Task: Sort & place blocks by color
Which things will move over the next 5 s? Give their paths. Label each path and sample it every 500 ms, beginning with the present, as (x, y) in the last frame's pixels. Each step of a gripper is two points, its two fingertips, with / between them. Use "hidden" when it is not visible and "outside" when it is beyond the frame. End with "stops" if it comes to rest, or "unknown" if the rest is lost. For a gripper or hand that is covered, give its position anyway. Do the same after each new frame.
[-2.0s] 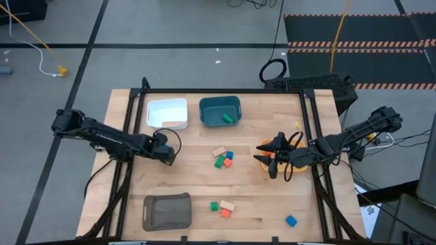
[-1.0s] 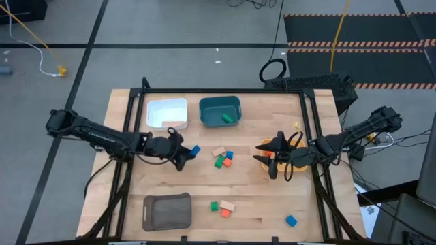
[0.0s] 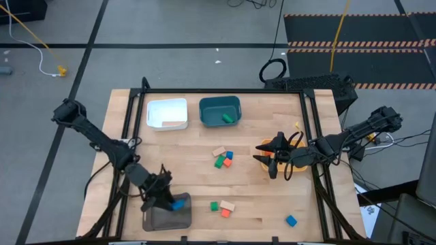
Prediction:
long blue block: (178, 204) (168, 203) (161, 214) (158, 218) stops
robot's left gripper: (176, 205)/(173, 210) (163, 205)/(164, 209) (162, 204)/(164, 209) (174, 199)/(174, 204) (198, 157)/(199, 163) (201, 147)/(202, 154) (202, 144)/(203, 151) (202, 144)/(203, 151) (202, 144)/(203, 151) (202, 146)/(203, 153) (201, 149)/(202, 156)
robot's right gripper: (253, 155)/(256, 148) (253, 155)/(256, 148) (253, 155)/(256, 148) (253, 155)/(255, 148) (251, 153)/(252, 146) (251, 153)/(252, 144) (251, 151)/(252, 144) (246, 163)/(246, 155) (239, 176)/(239, 167) (228, 166)/(230, 155) (228, 157)/(233, 148)

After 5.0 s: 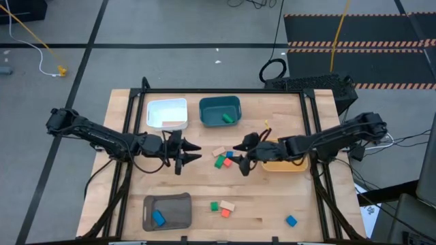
red cube: (228, 163) (228, 163) (228, 163) (228, 163) (228, 163) (228, 163) (228, 163) (226, 163) (232, 156) (243, 144) hidden
robot's right gripper: (228, 157)/(233, 148) (225, 161)/(231, 153) (221, 165)/(227, 158) (224, 164)/(229, 156) (224, 163)/(229, 154) (224, 164)/(230, 156) (224, 165)/(230, 157) (226, 164)/(228, 160) (224, 161)/(226, 156) (255, 143)/(258, 139) (277, 158)/(282, 153)

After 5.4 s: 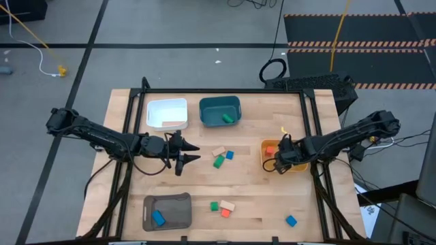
robot's right gripper: (284, 162)/(290, 158) (272, 164)/(274, 162) (248, 166)/(249, 163) (243, 167)/(243, 163) (246, 179)/(245, 175) (244, 202)/(243, 198) (243, 231)/(244, 227) (262, 232)/(268, 228) (291, 223)/(298, 220) (288, 228)/(297, 224) (289, 224)/(299, 219)

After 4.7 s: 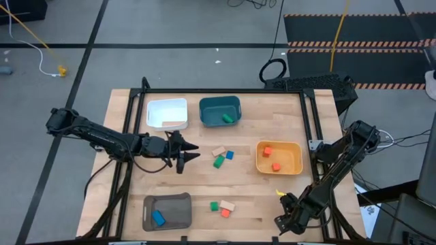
blue cube: hidden hidden hidden hidden hidden hidden (226, 167) (219, 163) (218, 161) stops
robot's left gripper: (199, 148)/(200, 154) (199, 147)/(200, 154) (199, 147)/(200, 154) (198, 147)/(200, 154) (200, 146)/(201, 153) (204, 157)/(203, 165) (209, 166)/(208, 174) (214, 166)/(213, 175) (216, 161)/(216, 171) (217, 158)/(216, 167) (217, 157)/(216, 167)
robot's right gripper: (287, 229)/(297, 224) (285, 222)/(294, 217) (283, 224)/(292, 219) (287, 223)/(291, 220) (280, 220)/(284, 218) (249, 191)/(251, 187) (225, 172)/(226, 167) (215, 164)/(216, 158) stops

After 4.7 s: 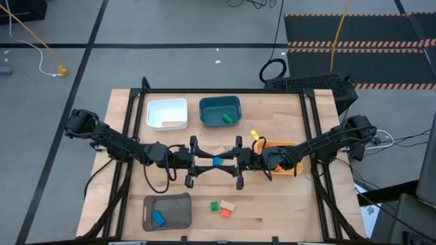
blue cube: (217, 161) (215, 159) (215, 159) (215, 159) (214, 165) (206, 181) (189, 206) hidden hidden (170, 213) (170, 213)
robot's left gripper: (217, 157)/(216, 167) (217, 156)/(217, 165) (220, 156)/(220, 164) (220, 157)/(220, 165) (220, 158)/(220, 165) (211, 181)/(210, 186) (182, 214)/(182, 217) (159, 211)/(162, 215) (160, 210)/(164, 216) (173, 212)/(177, 218) (197, 195)/(197, 201)
robot's right gripper: (214, 166)/(215, 159) (214, 164)/(214, 157) (214, 162)/(213, 156) (213, 163)/(213, 155) (223, 165)/(223, 150) (238, 168)/(239, 156) (240, 169)/(241, 158) (240, 169)/(242, 158) (241, 170)/(242, 157) (238, 159)/(241, 146) (232, 156)/(235, 144)

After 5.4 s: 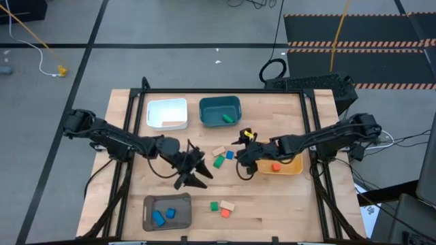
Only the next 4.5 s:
robot's left gripper: (213, 179)/(207, 188) (217, 168)/(212, 178) (215, 168)/(211, 179) (214, 163)/(211, 174) (213, 162)/(210, 173) stops
robot's right gripper: (233, 156)/(232, 143) (228, 142)/(235, 135) (228, 146)/(236, 140) (222, 150)/(231, 149) (226, 153)/(235, 149) (223, 150)/(233, 149) (223, 154)/(233, 152) (227, 156)/(237, 151) (224, 155)/(229, 147) (230, 155)/(234, 148)

